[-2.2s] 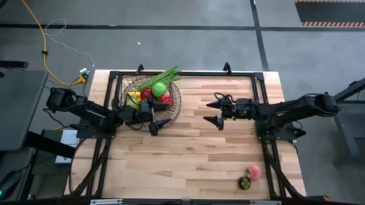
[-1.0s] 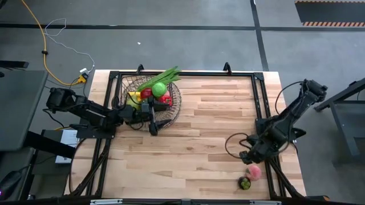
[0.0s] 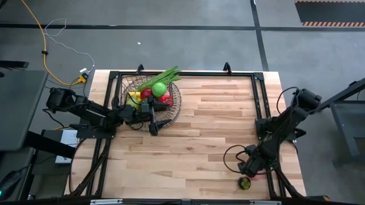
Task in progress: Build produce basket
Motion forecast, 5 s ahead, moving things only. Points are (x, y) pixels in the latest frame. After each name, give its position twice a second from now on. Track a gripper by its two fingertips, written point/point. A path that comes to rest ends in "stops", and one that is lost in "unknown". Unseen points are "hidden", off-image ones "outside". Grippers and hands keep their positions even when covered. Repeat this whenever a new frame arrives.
pink peach: (254, 173) (258, 173) (232, 158) (201, 130) (195, 114) (194, 109) (194, 109) (189, 107) (162, 96) (147, 91) (145, 88)
robot's left gripper: (170, 105)/(171, 120) (169, 104)/(172, 118) (165, 105)/(165, 121) (165, 111)/(164, 126) (164, 109)/(165, 123) (162, 106)/(164, 121) (162, 106)/(164, 121) (153, 103)/(154, 119) (148, 103)/(150, 118) stops
robot's right gripper: (249, 172)/(264, 168) (255, 173)/(262, 170) (231, 161)/(235, 156) (198, 133)/(199, 125) (197, 117)/(197, 109) (196, 113)/(196, 106) (196, 114)/(196, 106) (194, 111)/(195, 104) (163, 99)/(164, 91) (146, 94)/(147, 86) (146, 91)/(149, 83)

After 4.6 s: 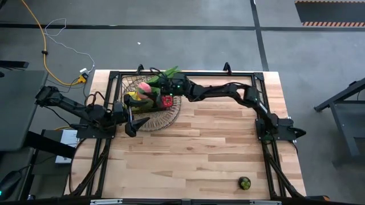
robot's left gripper: (148, 102)/(150, 118) (148, 102)/(150, 118) (148, 103)/(150, 118) (148, 103)/(150, 118) (151, 105)/(154, 121) (155, 108)/(154, 125) (156, 113)/(153, 130) stops
robot's right gripper: (145, 93)/(147, 85) (146, 90)/(149, 83) (147, 93)/(150, 82) (166, 103)/(168, 90) (198, 117)/(198, 103) (202, 120)/(201, 106) (201, 119)/(201, 106) (222, 149)/(229, 138) (241, 174)/(254, 169) (240, 186)/(253, 180) (240, 187)/(252, 180)

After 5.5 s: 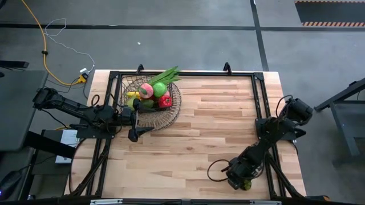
dark purple mangosteen: (245, 184) (212, 169) (204, 140) (216, 133) (217, 125) (213, 117) (210, 110) (202, 106) (177, 98) (163, 91) (149, 84)
robot's left gripper: (156, 111)/(154, 128) (156, 112)/(154, 128) (156, 113)/(154, 128) (156, 114)/(155, 129) (156, 113)/(154, 128) (156, 111)/(154, 126) (155, 110)/(154, 125) (155, 110)/(154, 125) (154, 110)/(153, 125) (148, 112)/(144, 128) (146, 111)/(142, 128)
robot's right gripper: (242, 186)/(249, 181) (213, 175)/(215, 169) (202, 145)/(202, 137) (212, 135)/(214, 127) (212, 126)/(214, 118) (209, 115)/(211, 106) (209, 115)/(211, 106) (203, 111)/(205, 102) (174, 104)/(176, 95) (158, 89)/(161, 81) (148, 82)/(151, 74)

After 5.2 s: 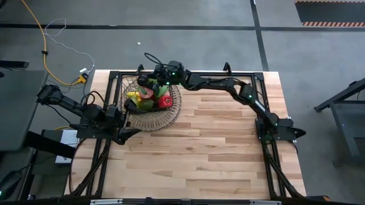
dark purple mangosteen: (143, 81) (142, 83) (140, 84) (137, 88) (135, 92) stops
robot's left gripper: (146, 113)/(141, 130) (146, 113)/(141, 130) (146, 113)/(141, 130) (146, 113)/(141, 130) (147, 113)/(142, 130) (147, 111)/(144, 128) (150, 114)/(147, 131) (150, 112)/(148, 128) (152, 105)/(152, 121) (147, 105)/(147, 116) (143, 111)/(143, 111)
robot's right gripper: (143, 84)/(145, 77) (140, 82)/(144, 76) (140, 86)/(142, 80) (138, 92)/(141, 83) (144, 89)/(146, 79) (166, 91)/(168, 79) (202, 105)/(204, 92) (216, 114)/(215, 101) (213, 116)/(212, 104) stops

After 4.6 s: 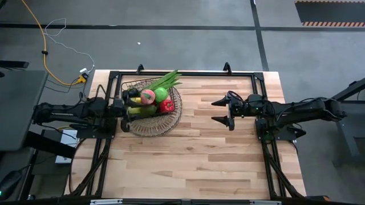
robot's left gripper: (145, 106)/(146, 113) (143, 112)/(143, 112) (143, 115)/(143, 115) (143, 117)/(143, 117) stops
robot's right gripper: (212, 117)/(211, 105) (212, 117)/(211, 104) (211, 117)/(211, 104) (211, 117)/(211, 105) (211, 117)/(211, 105) (211, 115)/(212, 103) (222, 110)/(225, 98) (226, 114)/(228, 103) (230, 110)/(230, 109) stops

